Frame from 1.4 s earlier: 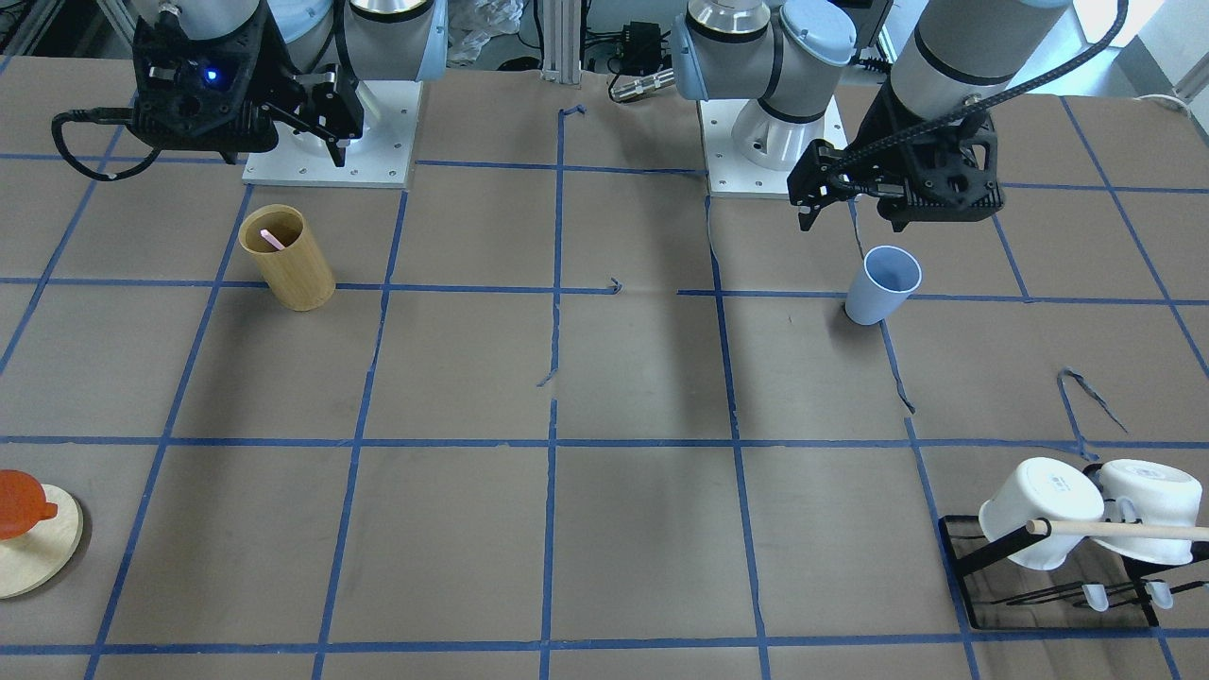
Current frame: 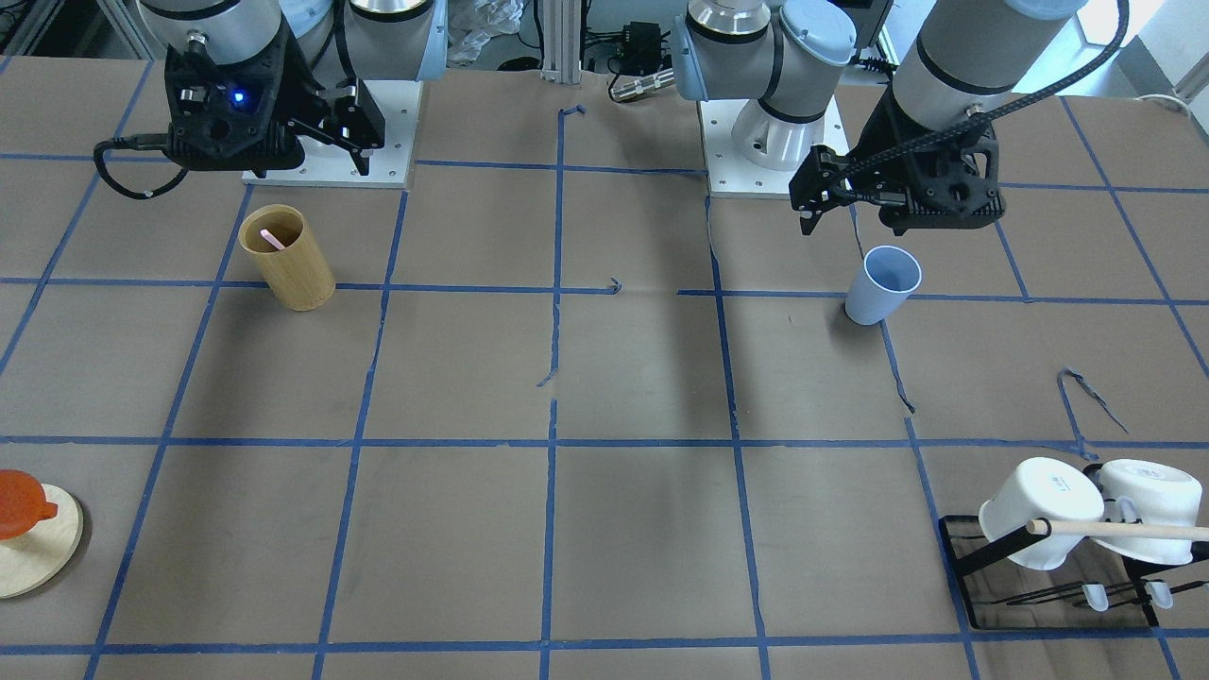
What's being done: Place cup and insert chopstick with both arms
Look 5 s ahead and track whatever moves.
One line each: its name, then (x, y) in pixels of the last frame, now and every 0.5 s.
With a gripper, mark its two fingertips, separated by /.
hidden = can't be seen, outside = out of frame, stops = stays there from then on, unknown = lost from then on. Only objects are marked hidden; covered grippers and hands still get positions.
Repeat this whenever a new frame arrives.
robot's left gripper: (891, 229)/(807, 228) (889, 266)/(807, 265) (874, 330)/(799, 328) (888, 362)/(816, 356) (930, 356)/(857, 349) (924, 347)/(854, 341) (908, 346)/(858, 342) (908, 342)/(867, 340) (913, 324)/(873, 329) (907, 310)/(873, 317) (890, 315)/(889, 315)
robot's right gripper: (362, 169)/(269, 171) (352, 199)/(263, 214) (307, 227)/(222, 250) (301, 234)/(222, 261) (297, 235)/(229, 258) (295, 240)/(247, 257) (288, 244)/(260, 254) (287, 245)/(263, 254) (292, 238)/(269, 247) (291, 237)/(272, 244) (281, 240)/(273, 242)

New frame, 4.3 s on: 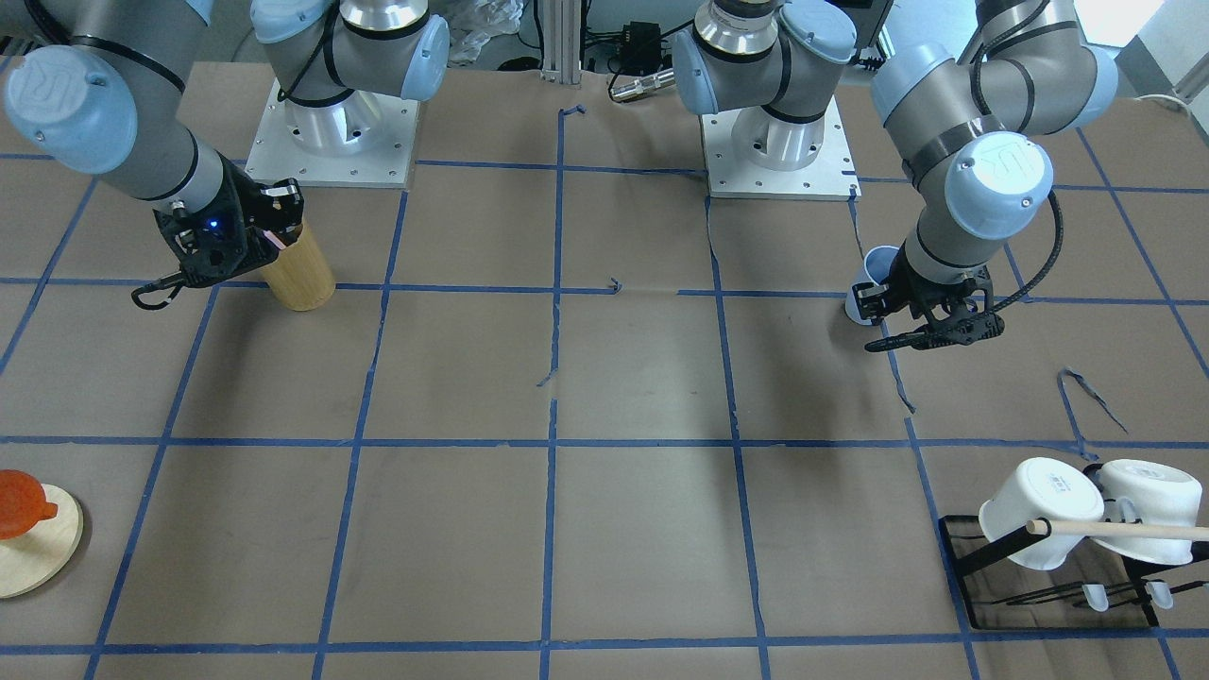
light blue cup: (882, 285) (882, 285) (882, 285) (882, 285) (882, 285) (879, 287) (880, 289) (882, 292) (817, 318) (735, 348) (660, 353)
pink chopstick: (287, 257) (292, 255) (289, 253) (284, 251) (280, 249) (270, 248) (265, 250) (261, 253) (257, 244) (252, 233) (234, 214)
robot's left gripper: (911, 312)/(874, 319) (896, 313)/(881, 316) (890, 315)/(889, 315) (890, 315)/(889, 315) (902, 306)/(883, 310) (896, 266)/(842, 275) (879, 263)/(849, 267) (868, 269)/(866, 269) (823, 305)/(821, 306) (709, 336)/(707, 337) (609, 364)/(607, 366)
robot's right gripper: (292, 236)/(273, 243) (284, 239)/(273, 243) (276, 238)/(269, 241) (258, 232)/(251, 235) (244, 225)/(236, 228) (237, 225)/(229, 228) (237, 226)/(229, 229) (226, 228)/(218, 231) (224, 229)/(215, 231) (221, 210)/(212, 213) (200, 169)/(191, 171)

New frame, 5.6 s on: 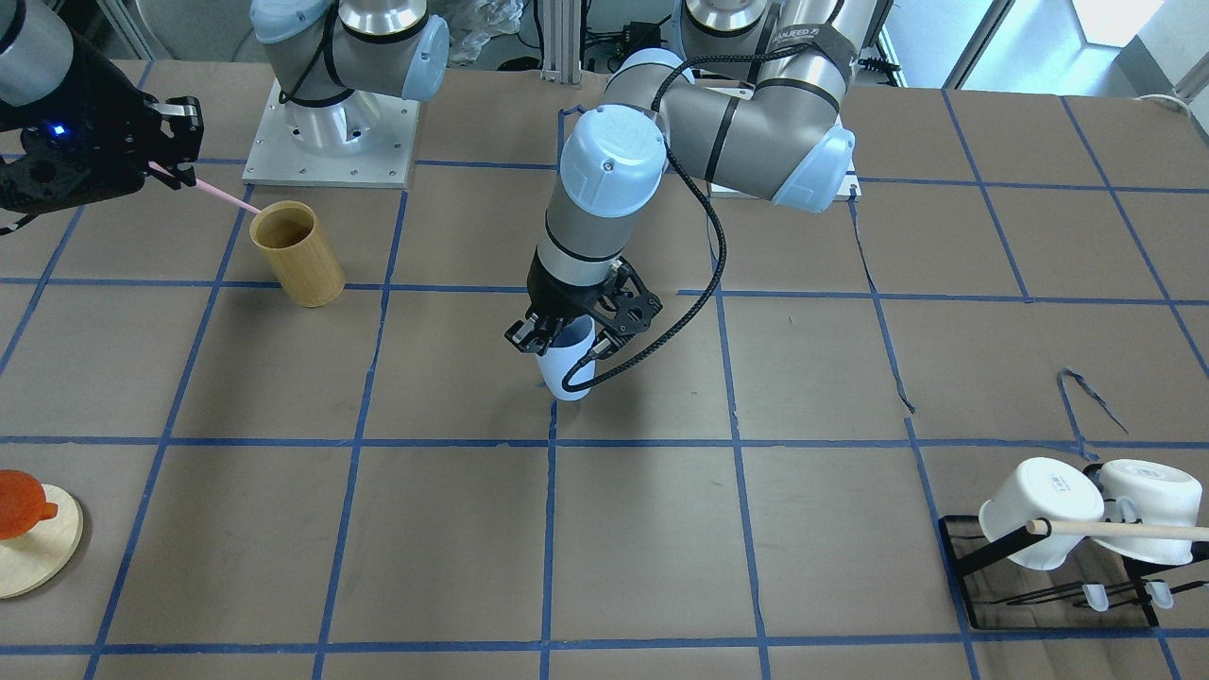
light blue cup: (567, 359) (545, 354) (546, 364) stops
pink chopstick: (212, 191) (194, 235) (178, 275) (261, 295) (345, 315) (423, 302) (497, 273) (501, 295) (501, 319) (501, 342) (499, 344)
robot's left gripper: (540, 347)/(538, 349) (519, 329)/(516, 332) (539, 316)/(501, 346) (622, 308)/(562, 337) (733, 240)/(655, 244) (807, 167)/(721, 166) (858, 186)/(767, 185) (861, 206)/(769, 203) (853, 225)/(761, 219) (875, 228)/(782, 224) (889, 238)/(797, 237)
robot's right gripper: (190, 180)/(181, 182) (177, 220)/(167, 222) (161, 256)/(150, 259) (166, 280)/(155, 283) (308, 285)/(297, 287) (450, 276)/(440, 277) (503, 255)/(494, 255) (524, 254)/(516, 254) (528, 263)/(516, 264) (555, 249)/(476, 254) (536, 195)/(453, 198)

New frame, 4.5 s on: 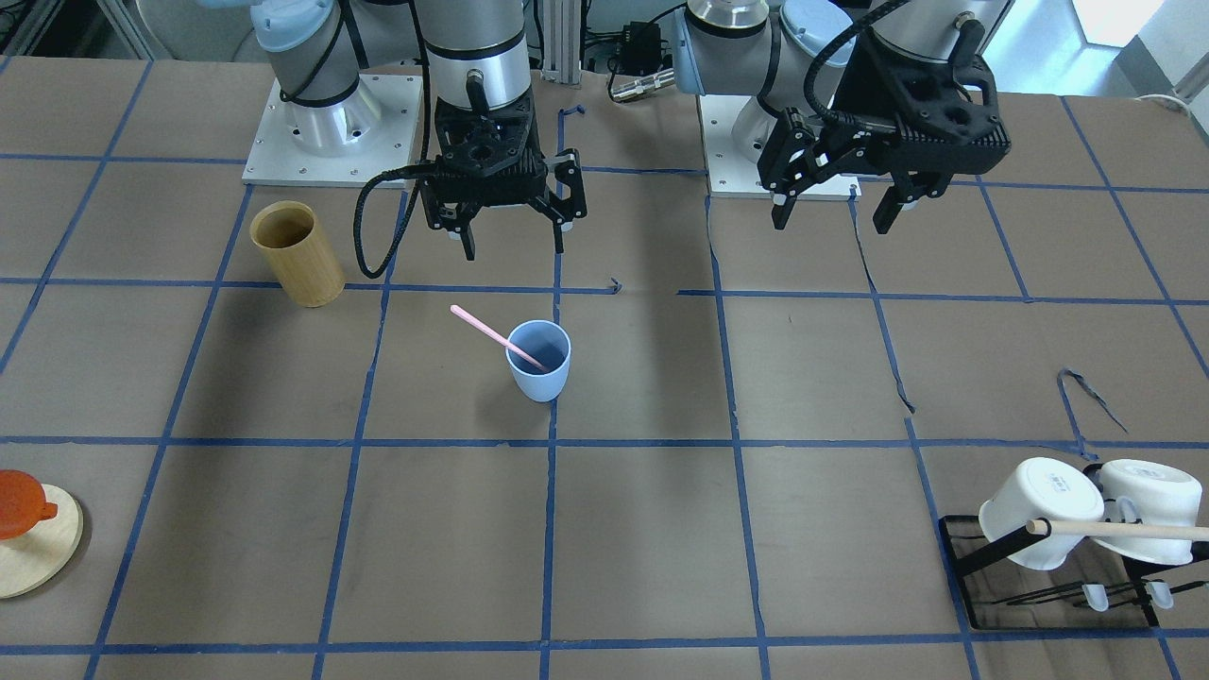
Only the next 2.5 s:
robot's left gripper: (873, 227)/(781, 224) (887, 237)/(796, 236) (910, 245)/(820, 247) (920, 243)/(830, 247) (909, 245)/(821, 249) (908, 244)/(820, 248)
robot's right gripper: (553, 250)/(479, 256) (538, 202)/(455, 205) (521, 134)/(439, 135) (482, 139)/(398, 133) (389, 165)/(301, 161) (373, 161)/(285, 160)

